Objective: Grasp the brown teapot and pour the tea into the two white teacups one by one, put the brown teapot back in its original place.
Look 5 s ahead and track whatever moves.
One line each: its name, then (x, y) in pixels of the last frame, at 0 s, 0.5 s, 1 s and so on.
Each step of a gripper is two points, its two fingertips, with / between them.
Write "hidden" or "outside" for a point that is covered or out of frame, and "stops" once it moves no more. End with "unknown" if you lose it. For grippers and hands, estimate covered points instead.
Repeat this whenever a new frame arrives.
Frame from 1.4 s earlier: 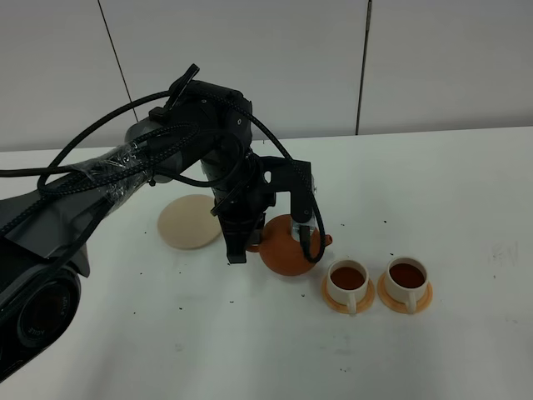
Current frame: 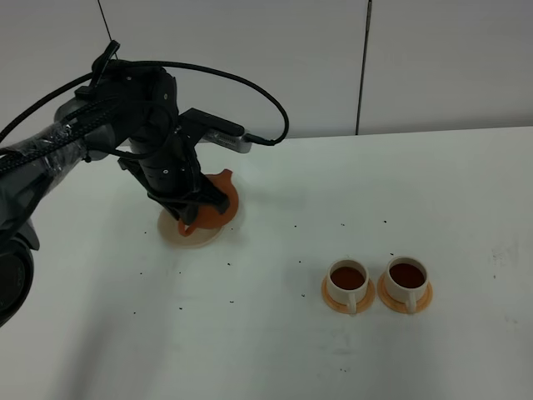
brown teapot: (209, 202) (198, 206) (187, 210) (183, 213) stops
black robot gripper: (181, 221)/(188, 225) (170, 224)/(178, 228) (160, 228)/(167, 231) (156, 230)/(164, 234) (155, 232)/(163, 236) (155, 230)/(163, 234) (147, 225)/(170, 234) (133, 217)/(162, 227) (112, 230)/(145, 238) (45, 324)/(79, 333) outside

